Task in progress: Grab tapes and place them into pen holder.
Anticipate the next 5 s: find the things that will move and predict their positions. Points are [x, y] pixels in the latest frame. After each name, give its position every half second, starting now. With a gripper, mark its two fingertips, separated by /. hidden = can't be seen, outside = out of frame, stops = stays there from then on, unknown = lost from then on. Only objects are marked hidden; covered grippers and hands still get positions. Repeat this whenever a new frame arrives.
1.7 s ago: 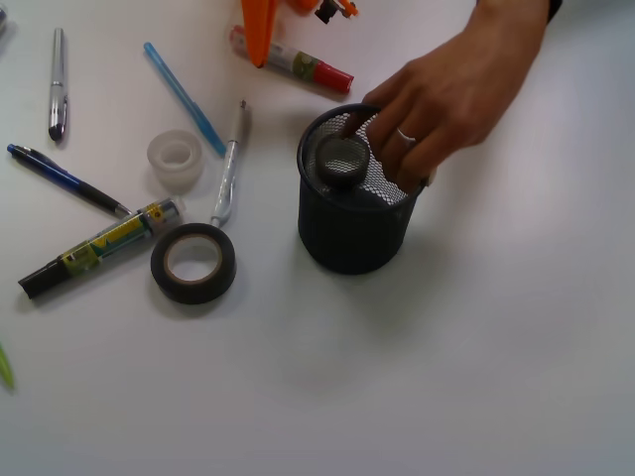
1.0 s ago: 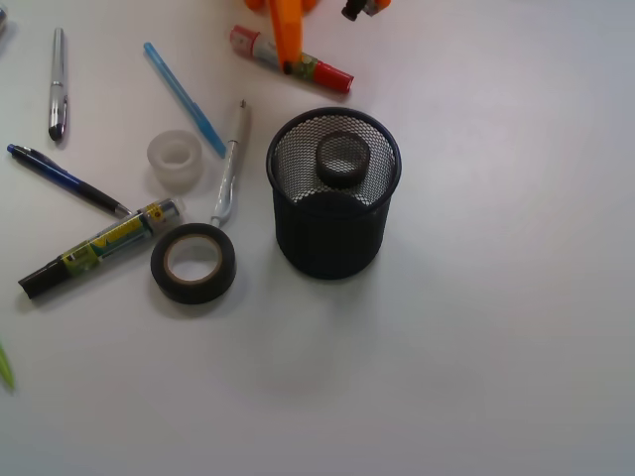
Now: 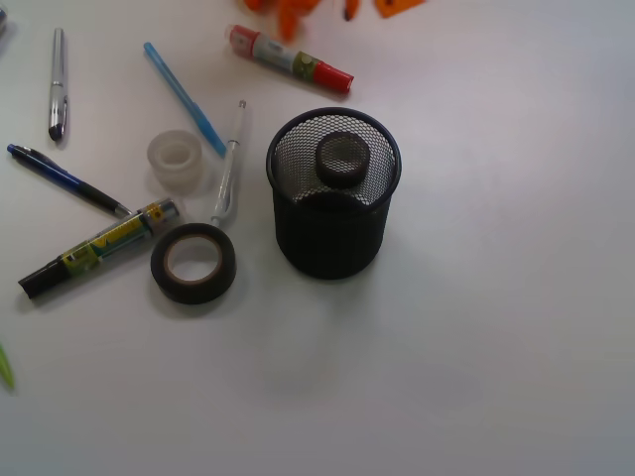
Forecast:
small black tape roll: [342, 160] [342, 160] [342, 160] [342, 160] [342, 160] [374, 133] [374, 69] [363, 68] [345, 159] [326, 208] [319, 215]
orange gripper: [287, 39]/[349, 18] [325, 92]/[377, 61] [356, 135]/[402, 96] [351, 149]/[395, 112] [355, 162]/[396, 128] [382, 134]/[399, 121] [382, 80]/[394, 74] [372, 79]/[385, 75] [347, 135]/[372, 126] [291, 146]/[335, 131] [212, 151]/[265, 140]

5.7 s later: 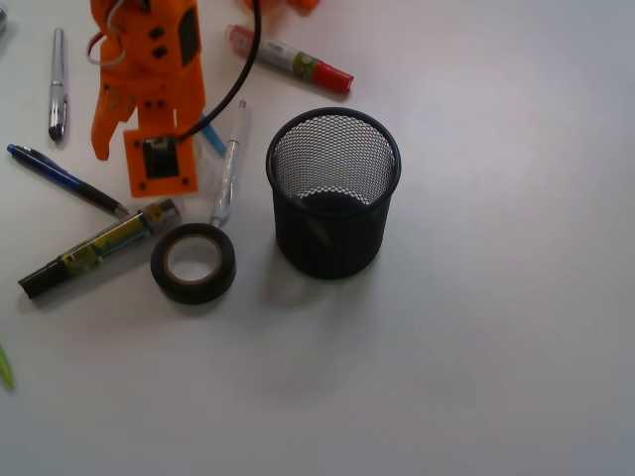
small black tape roll: [310, 224] [310, 224] [310, 224] [310, 224] [310, 224] [310, 224] [318, 215] [327, 210] stops
clear tape roll: [176, 159] [155, 142] [134, 125] [139, 114] [247, 127] [355, 141] [350, 200] [349, 216] stops
orange gripper: [102, 159]/[167, 152] [95, 147]/[146, 136] [87, 136]/[125, 121] [104, 131]/[130, 112] [216, 149]/[237, 126] [327, 167]/[345, 140] [246, 182]/[309, 155] [198, 118]/[283, 113] [68, 178]/[169, 170] [72, 223]/[164, 209] [116, 256]/[192, 237]

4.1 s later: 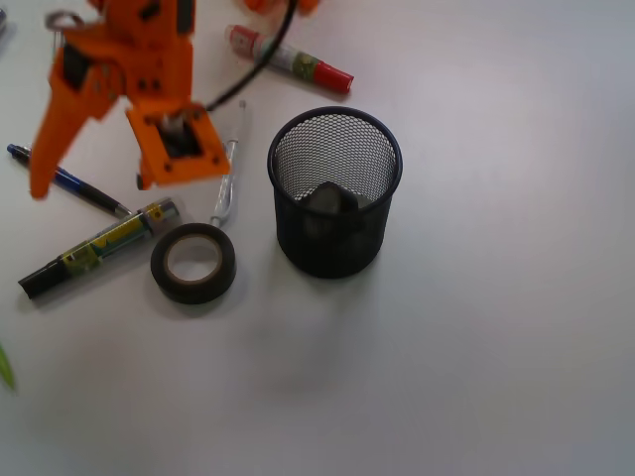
large black tape roll: [193, 263] [193, 263] [193, 263] [195, 253] [175, 233] [141, 209] [236, 42] [343, 102] [358, 125] [319, 161] [319, 193]
white pen: [230, 167] [230, 167] [230, 167] [233, 158] [240, 152] [251, 150] stops
orange gripper: [38, 197]/[142, 187] [81, 230]/[170, 215] [124, 262]/[198, 242] [140, 267]/[193, 248] [125, 252]/[162, 233] [93, 229]/[119, 209] [176, 46]/[209, 39] [296, 126]/[320, 102] [312, 150]/[335, 124] [284, 166]/[332, 131] [274, 163]/[330, 134]

